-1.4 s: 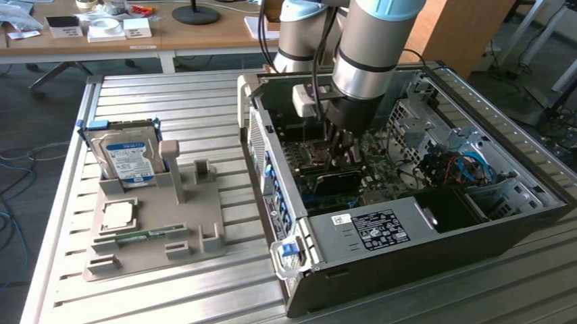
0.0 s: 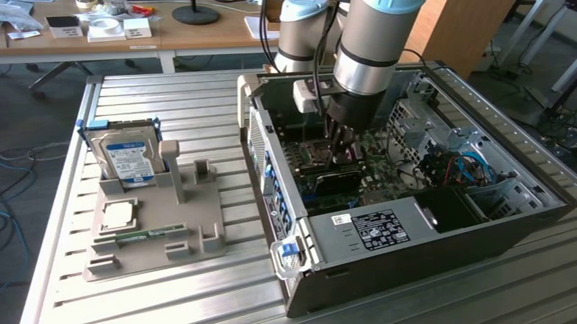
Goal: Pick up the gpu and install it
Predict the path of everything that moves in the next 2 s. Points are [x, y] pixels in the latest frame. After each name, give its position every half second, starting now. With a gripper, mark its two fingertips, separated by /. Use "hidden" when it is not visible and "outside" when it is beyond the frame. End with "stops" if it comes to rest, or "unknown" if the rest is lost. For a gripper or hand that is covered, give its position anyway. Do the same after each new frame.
gripper: [334, 165]/[332, 161] [336, 162]/[333, 158] [337, 159]/[334, 155] [338, 156]/[336, 152] [340, 153]/[337, 149]

